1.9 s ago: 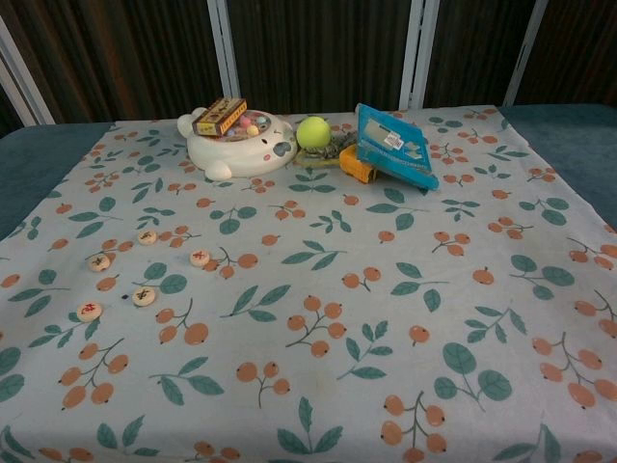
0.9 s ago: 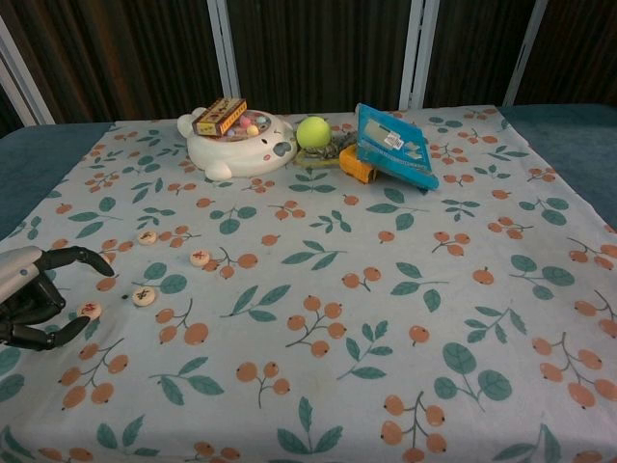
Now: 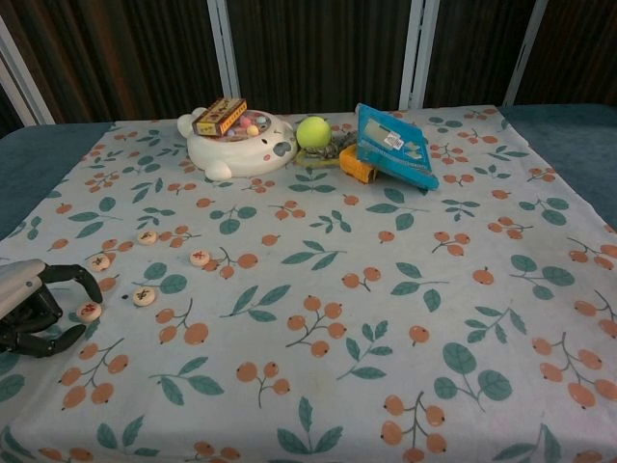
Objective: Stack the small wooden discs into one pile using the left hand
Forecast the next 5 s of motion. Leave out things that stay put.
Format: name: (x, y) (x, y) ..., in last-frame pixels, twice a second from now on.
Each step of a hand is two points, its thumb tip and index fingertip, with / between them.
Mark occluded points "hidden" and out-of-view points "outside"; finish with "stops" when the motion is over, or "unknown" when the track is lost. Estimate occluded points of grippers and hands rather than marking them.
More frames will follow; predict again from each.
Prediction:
wooden disc with red character: (89, 312) (89, 307) (97, 285) (130, 286) (136, 289) stops
silver and black robot hand: (83, 327)/(99, 301) (83, 319)/(97, 296) (93, 297)/(105, 274) (126, 298)/(137, 276) (131, 300)/(143, 278) (130, 296)/(145, 270) (107, 264)/(121, 238) (97, 258)/(108, 236) (98, 271)/(110, 250) (99, 273)/(108, 254) (99, 273)/(107, 257)

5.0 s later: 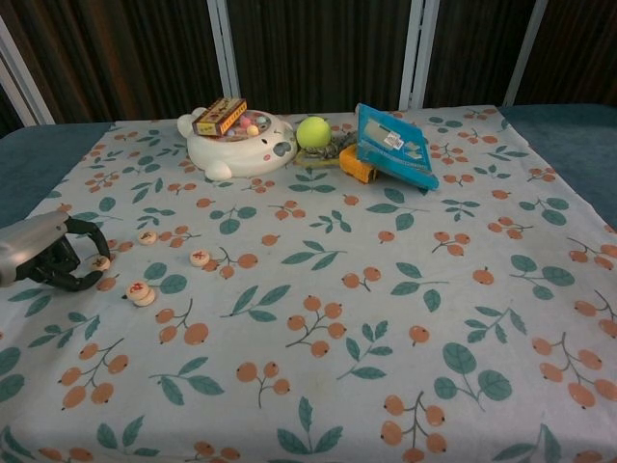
wooden disc with black character: (100, 263) (117, 248) (133, 266) (128, 278) (133, 283) stops
silver and black robot hand: (99, 273)/(107, 257) (116, 258)/(125, 239) (131, 278)/(143, 258) (126, 288)/(139, 268) (130, 294)/(142, 275) (132, 296)/(145, 275) (127, 261)/(141, 238) (119, 220)/(131, 200) (131, 233)/(141, 214) (143, 248)/(152, 230) (142, 248)/(151, 230)

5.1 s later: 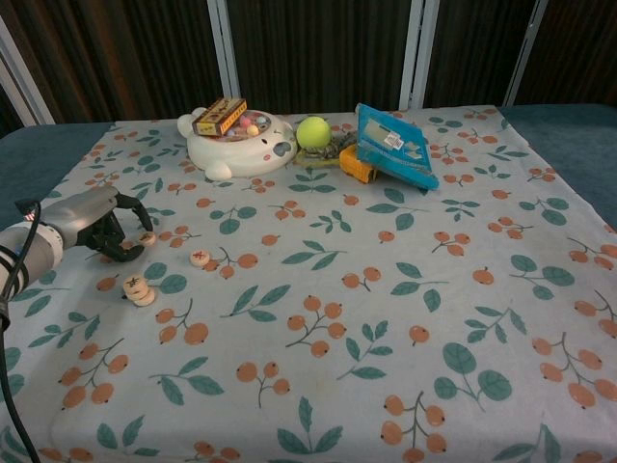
wooden disc with black character: (147, 238) (145, 240) (148, 228) (158, 241) (148, 264) (139, 270) (136, 274) stops
silver and black robot hand: (142, 248)/(150, 231) (143, 249)/(147, 232) (145, 236)/(151, 218) (153, 251)/(163, 231) (142, 275)/(154, 255) (133, 281)/(146, 260) (129, 284)/(143, 264) (129, 278)/(148, 254) (148, 285)/(168, 260) (148, 290)/(167, 265) (135, 294)/(153, 270)

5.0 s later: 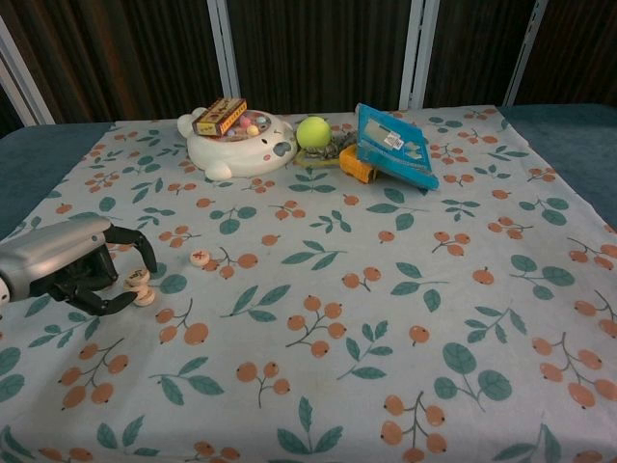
wooden disc with red character: (200, 258) (200, 258) (200, 258) (200, 258) (200, 258) (200, 258) (200, 258) (200, 258) (199, 261) (193, 239) (156, 241)
silver and black robot hand: (135, 294)/(153, 270) (128, 293)/(147, 270) (140, 263)/(162, 231) (167, 246)/(180, 223) (174, 255)/(186, 236) (183, 264)/(195, 245) (189, 270)/(200, 248) (193, 271)/(203, 251) (195, 272)/(202, 253) (189, 249)/(196, 229) (150, 252)/(160, 231)

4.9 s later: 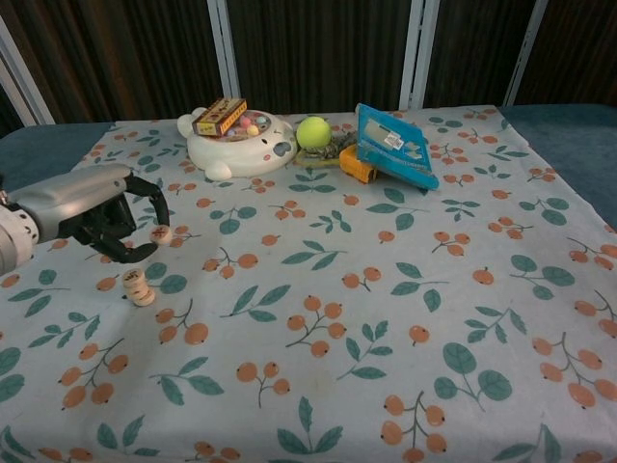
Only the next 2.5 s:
wooden disc with red character: (161, 235) (136, 264) (133, 268) stops
silver and black robot hand: (155, 246)/(165, 226) (130, 275)/(142, 254) (126, 279)/(138, 258) (124, 281)/(138, 260) (122, 266)/(145, 238) outside

